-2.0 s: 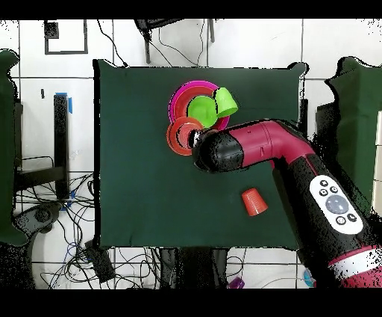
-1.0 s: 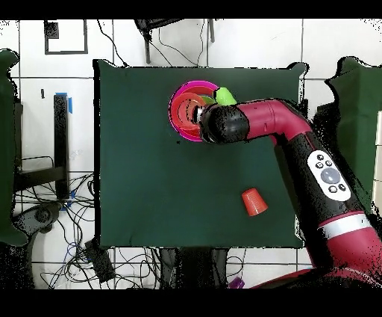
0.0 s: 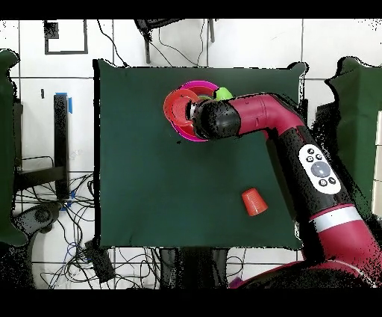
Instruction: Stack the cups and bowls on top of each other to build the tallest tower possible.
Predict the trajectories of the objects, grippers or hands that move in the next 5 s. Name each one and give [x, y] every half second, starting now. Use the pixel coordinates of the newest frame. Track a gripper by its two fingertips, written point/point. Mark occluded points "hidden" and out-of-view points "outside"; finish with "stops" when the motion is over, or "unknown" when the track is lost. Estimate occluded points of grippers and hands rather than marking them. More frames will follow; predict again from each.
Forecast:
gripper: [200, 107]/[200, 107] [200, 107]/[200, 108] [194, 107]/[206, 108] [194, 108]/[206, 108] [192, 109]/[205, 109] [190, 103]/[204, 103] [194, 101]/[209, 102] [214, 99]/[229, 101] [223, 99]/[238, 101] stops

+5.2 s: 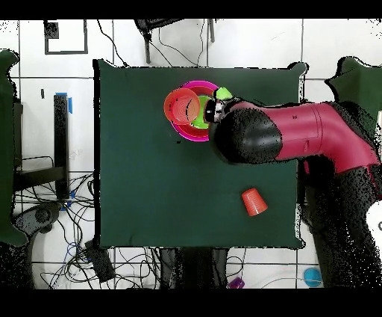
gripper: [222, 102]/[237, 104] [224, 101]/[239, 103] [223, 107]/[237, 109] [205, 104]/[219, 106] [198, 81]/[214, 82] [212, 54]/[227, 57] [220, 49]/[235, 53] [223, 53]/[237, 58] [226, 33]/[239, 38] [221, 9]/[236, 15] [223, 20]/[238, 25]

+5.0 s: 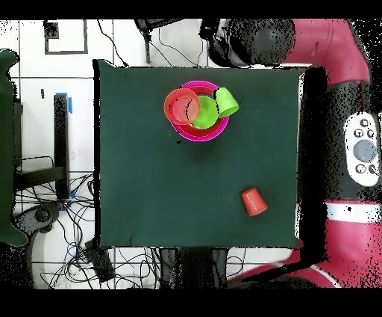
gripper: [224, 24]/[239, 29] [218, 58]/[234, 61] [217, 84]/[233, 86] [227, 104]/[242, 106] [229, 119]/[242, 121] [227, 133]/[240, 135] [224, 137]/[236, 139] [223, 135]/[235, 137] [227, 136]/[239, 138] [228, 137]/[239, 139] [229, 128]/[241, 130]

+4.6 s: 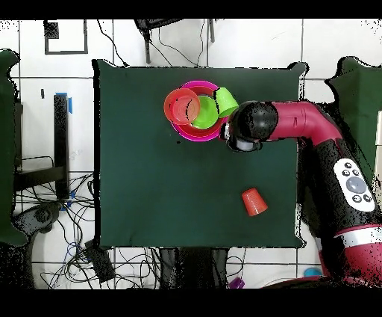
gripper: [227, 136]/[239, 138] [229, 126]/[241, 128] [230, 128]/[242, 130] [238, 137]/[250, 139] [236, 144]/[249, 146] [228, 158]/[240, 159] [222, 176]/[235, 177] [233, 190]/[246, 192] [240, 205]/[254, 209] [245, 213]/[259, 218] [244, 210]/[257, 214]

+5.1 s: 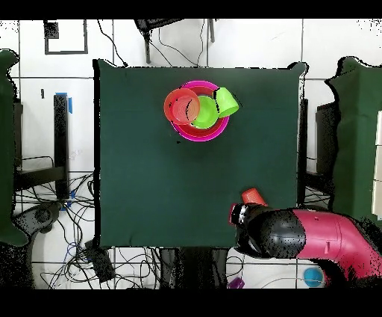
gripper: [243, 210]/[257, 214] [240, 207]/[253, 210] [234, 207]/[246, 209] [225, 206]/[237, 207] [225, 192]/[237, 192] [227, 187]/[238, 187] [228, 190]/[240, 190] [233, 191]/[244, 192] [244, 193]/[255, 194] [248, 191]/[260, 192] [245, 190]/[256, 191]

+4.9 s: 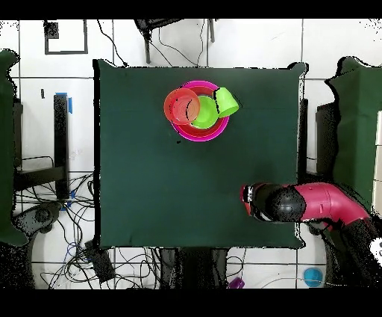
gripper: [246, 190]/[258, 192] [240, 192]/[251, 193] [237, 195]/[248, 195] [239, 194]/[250, 194] [241, 193]/[251, 193] [241, 192]/[252, 193] [244, 190]/[255, 190] [247, 188]/[258, 188] [245, 188]/[256, 188] [251, 188]/[251, 188] [251, 188]/[251, 188]

